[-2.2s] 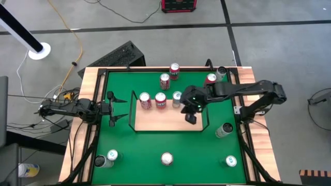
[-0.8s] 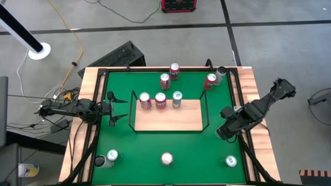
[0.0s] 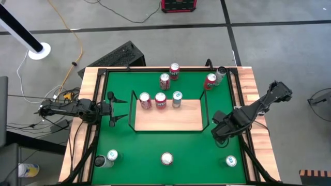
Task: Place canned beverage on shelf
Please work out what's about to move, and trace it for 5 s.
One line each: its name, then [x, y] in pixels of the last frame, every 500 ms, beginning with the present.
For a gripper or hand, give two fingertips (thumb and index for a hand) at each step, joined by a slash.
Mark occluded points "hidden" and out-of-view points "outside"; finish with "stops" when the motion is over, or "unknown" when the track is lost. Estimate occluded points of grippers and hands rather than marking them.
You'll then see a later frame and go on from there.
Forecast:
tall silver can with black lid: hidden [224, 130] [224, 130] hidden hidden [224, 130] hidden hidden hidden [213, 96] [208, 80]
robot's right gripper: [221, 133]/[229, 122] [221, 133]/[225, 121] [220, 130]/[227, 120] [221, 130]/[233, 126] [226, 132]/[239, 128] [224, 129]/[236, 125] [219, 127]/[231, 123] [220, 128]/[232, 124] [223, 124]/[232, 120] [215, 101]/[224, 97] [209, 84]/[218, 79]

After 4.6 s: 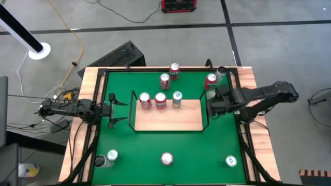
tall silver can with black lid: [213, 96] [206, 76] [195, 90] [194, 97] [193, 100] stops
robot's left gripper: [128, 106]/[128, 117] [128, 106]/[128, 117] [128, 106]/[128, 117] [128, 106]/[128, 117] [128, 106]/[128, 117] [128, 106]/[128, 117] [128, 106]/[128, 118] [128, 106]/[128, 118] [128, 109]/[126, 120] [125, 113]/[121, 125] [123, 112]/[118, 124]
robot's right gripper: [215, 96]/[224, 92] [207, 80]/[216, 75] [198, 93]/[203, 86] [196, 101]/[200, 93] [195, 102]/[198, 94] [195, 103]/[198, 94] [193, 103]/[197, 93] [188, 95]/[193, 85] [193, 118]/[194, 105] [197, 137]/[198, 123] [183, 164]/[181, 150]

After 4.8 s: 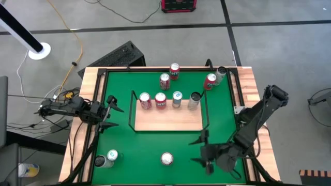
dark red soda can: [167, 159] [167, 159] [167, 159] [167, 159] [166, 158] [165, 154] [161, 141] [157, 128] [155, 120] stops
robot's right gripper: [189, 159]/[188, 145] [173, 168]/[168, 154] [168, 166]/[163, 154] [168, 166]/[163, 154] [168, 164]/[163, 152] [166, 160]/[162, 149] [156, 140]/[155, 129] [152, 123]/[153, 113] [151, 122]/[152, 111] [160, 126]/[159, 114] [163, 124]/[164, 121]

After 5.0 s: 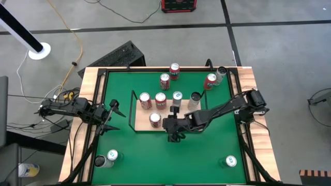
dark red soda can: [156, 120] [152, 120] [149, 120] [147, 120] [146, 120] [146, 118] [147, 116] [146, 115] stops
robot's left gripper: [125, 118]/[119, 129] [125, 117]/[119, 129] [125, 117]/[119, 129] [125, 118]/[119, 129] [125, 118]/[119, 129] [125, 118]/[119, 129] [126, 118]/[120, 129] [125, 118]/[119, 129] [125, 117]/[120, 129] [128, 109]/[124, 121] [145, 107]/[145, 118]
robot's right gripper: [163, 124]/[164, 121] [161, 119]/[161, 119] [156, 120]/[156, 120] [152, 125]/[152, 124] [147, 125]/[147, 125] [145, 119]/[145, 119] [148, 123]/[148, 123] [151, 118]/[151, 118] [151, 119]/[151, 119] [172, 118]/[172, 117] [188, 116]/[188, 116]

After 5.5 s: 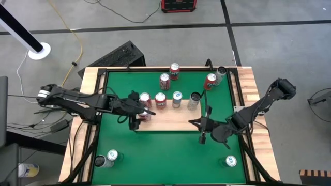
robot's left gripper: [147, 107]/[147, 118] [148, 106]/[149, 118] [147, 106]/[147, 117] [144, 107]/[145, 118] [144, 108]/[145, 119] [145, 108]/[145, 119] [144, 106]/[144, 118] [136, 106]/[136, 118] [134, 110]/[133, 121] stops
robot's right gripper: [189, 122]/[189, 121] [189, 123]/[189, 122] [189, 123]/[189, 123] [189, 122]/[189, 122] [189, 122]/[189, 121] [189, 122]/[189, 121] [186, 121]/[187, 121] [185, 113]/[185, 113] [189, 74]/[190, 73] [211, 69]/[211, 68] [208, 75]/[209, 74]

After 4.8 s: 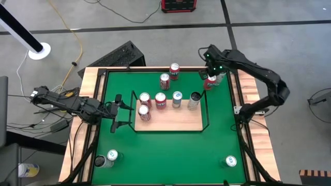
bright red soda can: [209, 82] [209, 82] [209, 82] [209, 82] [209, 82] [209, 82] [209, 82] [209, 82] [209, 81] [208, 76] [205, 69]
human hand: outside outside outside [235, 184]/[248, 182] [237, 185]/[247, 182] [239, 185]/[244, 181] [237, 185]/[241, 177] [235, 184]/[238, 173] [234, 184]/[237, 173] outside outside
robot's right gripper: [208, 74]/[209, 74] [208, 73]/[209, 73] [203, 70]/[203, 69] [207, 71]/[207, 69] [213, 73]/[210, 64] [215, 82]/[213, 70] [215, 83]/[213, 72] [214, 83]/[212, 72] [212, 84]/[211, 74] [213, 83]/[211, 74] [209, 72]/[209, 60]

